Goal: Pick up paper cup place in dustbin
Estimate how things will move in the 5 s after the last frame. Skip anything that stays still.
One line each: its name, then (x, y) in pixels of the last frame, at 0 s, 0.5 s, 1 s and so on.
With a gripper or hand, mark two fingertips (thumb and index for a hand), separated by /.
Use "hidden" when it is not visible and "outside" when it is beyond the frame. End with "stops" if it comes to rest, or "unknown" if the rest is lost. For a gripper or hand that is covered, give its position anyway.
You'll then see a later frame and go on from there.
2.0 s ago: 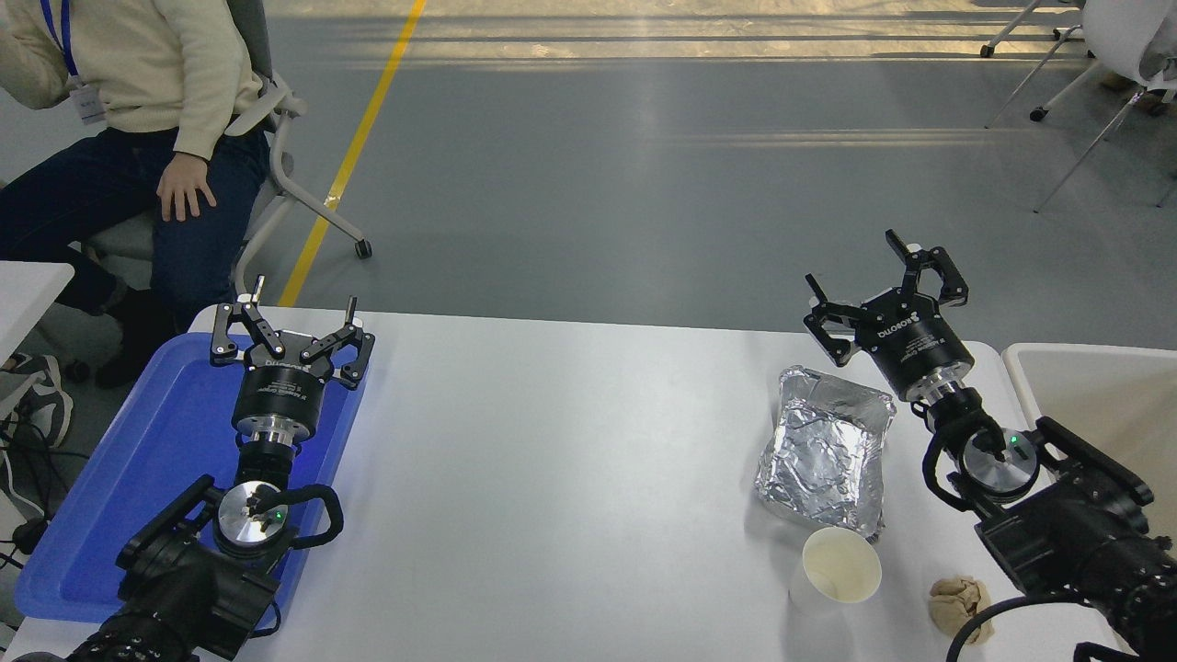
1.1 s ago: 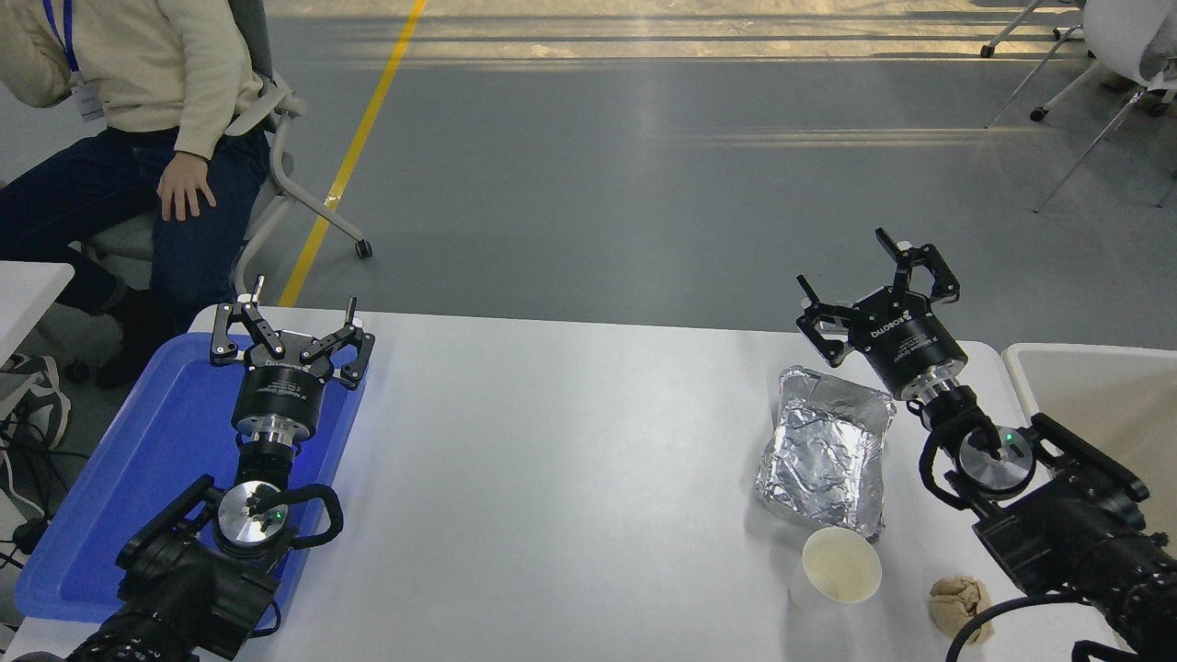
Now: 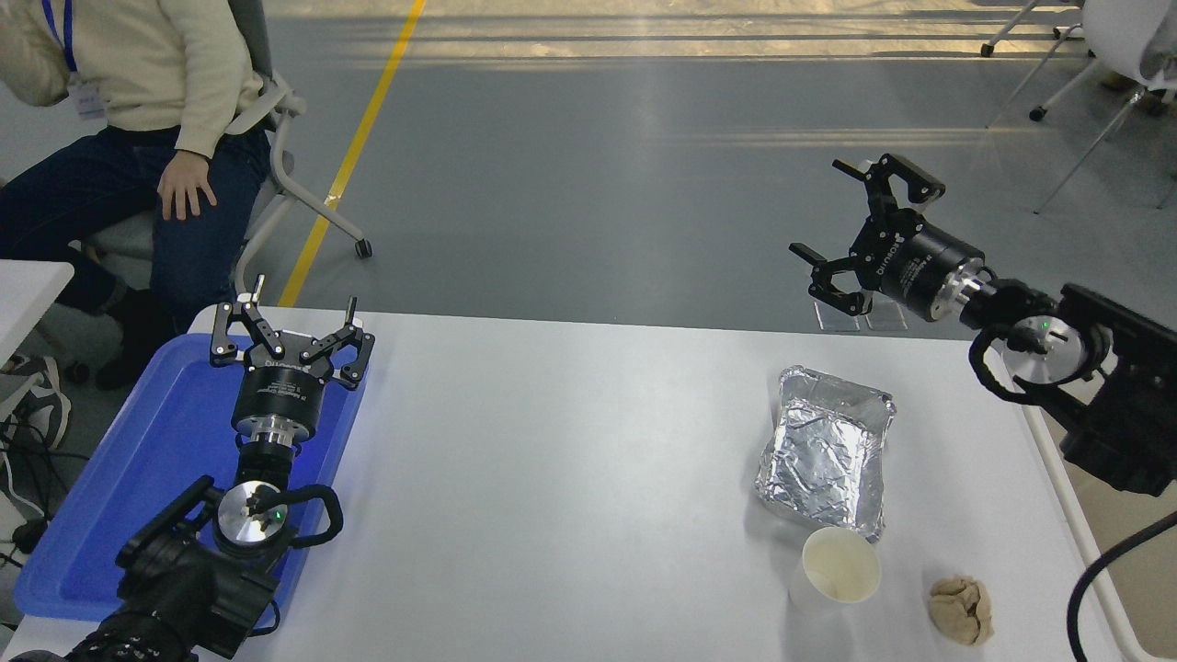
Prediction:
human hand on the right: (213, 204)/(195, 215) (213, 205)/(195, 216) (213, 204)/(195, 215) (213, 203)/(195, 214) (213, 204)/(195, 215) (213, 204)/(195, 215) (213, 204)/(195, 215) (213, 204)/(195, 215) (259, 160)/(250, 173) (366, 59)/(382, 71) (299, 132)/(313, 127)
robot's right gripper: (833, 169)/(793, 244) (806, 195)/(807, 273) (817, 276)/(861, 334) (822, 329)/(889, 366) (836, 351)/(914, 373) (848, 351)/(934, 361) (840, 348)/(932, 353) (805, 355)/(899, 361) (791, 372)/(886, 380) (842, 377)/(940, 377) (888, 391)/(987, 380)

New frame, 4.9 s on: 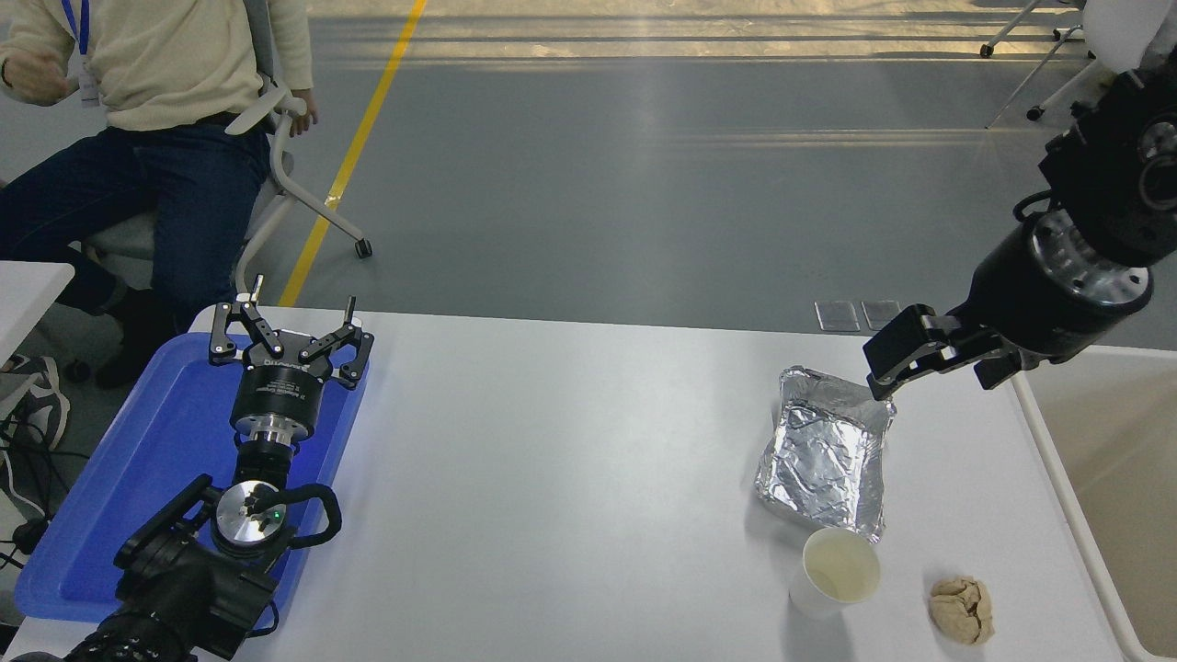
white paper cup: (837, 572) (837, 572) (837, 572) (837, 572) (837, 572) (837, 572) (837, 572) (837, 572) (841, 573) (853, 565) (878, 529)
human hand on the left: (61, 61)/(77, 83) (110, 180)/(107, 202) (120, 202)/(112, 224) stops
human hand on the right: (298, 131)/(313, 125) (301, 137)/(316, 134) (361, 111)/(375, 112) (366, 109)/(381, 111) (352, 117)/(365, 115) (360, 104)/(373, 102) (380, 87)/(393, 87) (371, 99)/(385, 99) (367, 107)/(381, 108) (361, 118)/(374, 119) (338, 127)/(351, 134)
robot's right gripper: (882, 389)/(981, 378) (933, 406)/(1036, 401) (941, 435)/(1043, 433) (917, 492)/(1009, 494) (882, 531)/(965, 533) (868, 552)/(945, 553) (855, 564)/(924, 564) (854, 576)/(912, 577) (876, 582)/(876, 582) (875, 576)/(875, 576) (898, 542)/(898, 542)

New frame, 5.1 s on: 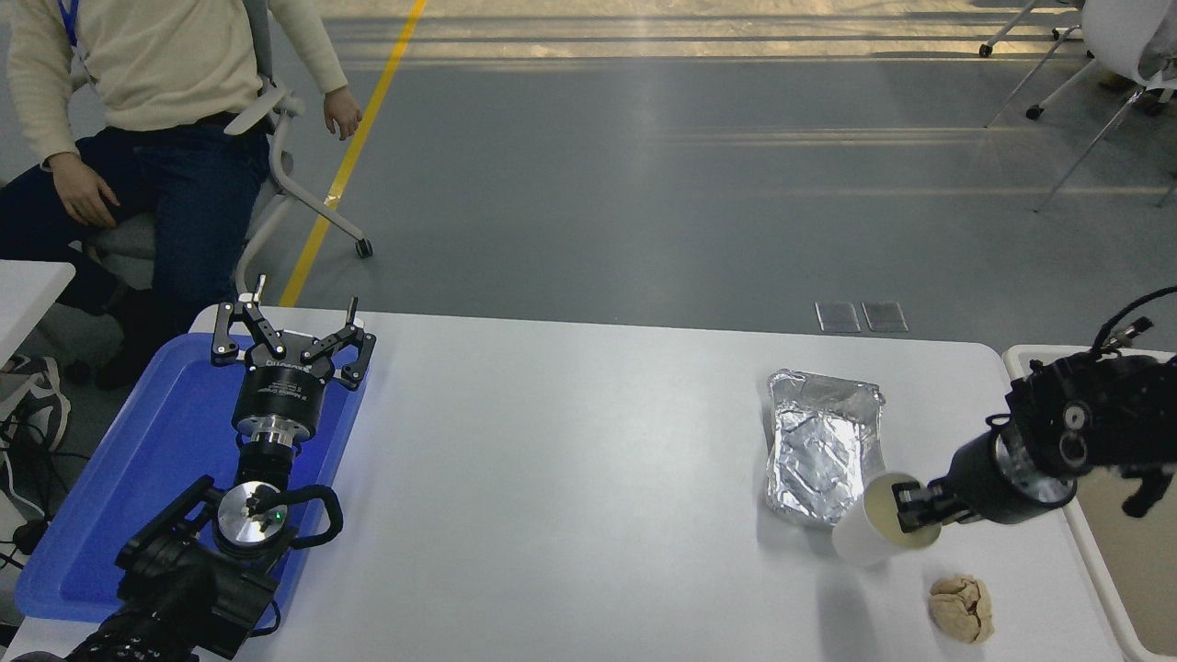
white paper cup: (885, 519) (916, 457) (930, 414) (940, 400) (947, 394) (986, 389) (1077, 384) (1146, 379) hidden hidden hidden
human hand on the right: (331, 131)/(344, 140) (306, 138)/(318, 141) (305, 141)/(316, 143) (310, 137)/(324, 146) (338, 124)/(360, 135) (373, 110)/(395, 117) (357, 120)/(374, 129) (325, 130)/(340, 143) (307, 133)/(321, 146) stops
robot's right gripper: (909, 524)/(909, 524) (945, 453)/(945, 453) (955, 416)/(955, 416) (968, 405)/(968, 405) (973, 396)/(973, 396) (1000, 398)/(1000, 398) (1113, 387)/(1113, 387) outside outside outside outside

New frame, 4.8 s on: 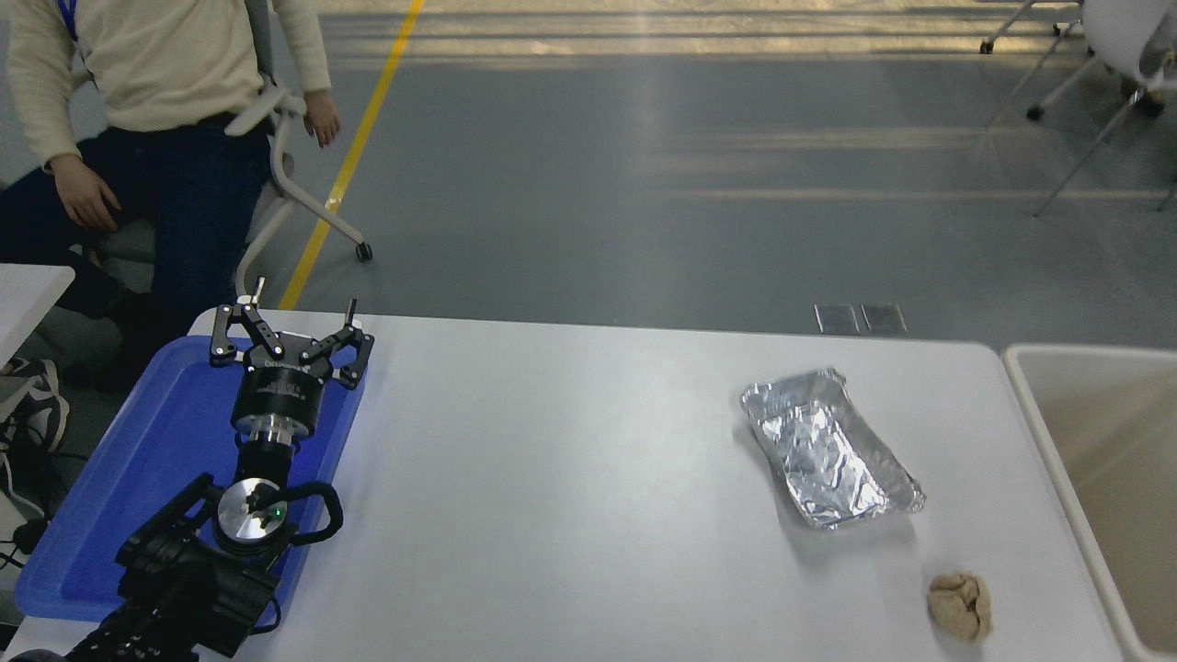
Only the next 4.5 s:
robot's right gripper: outside outside (1154, 521)/outside (1136, 478)/outside (1094, 392)/outside (1035, 334)/(1120, 337) (934, 367)/(1015, 360) (821, 381)/(907, 374) (740, 420)/(833, 417) (718, 448)/(816, 448)

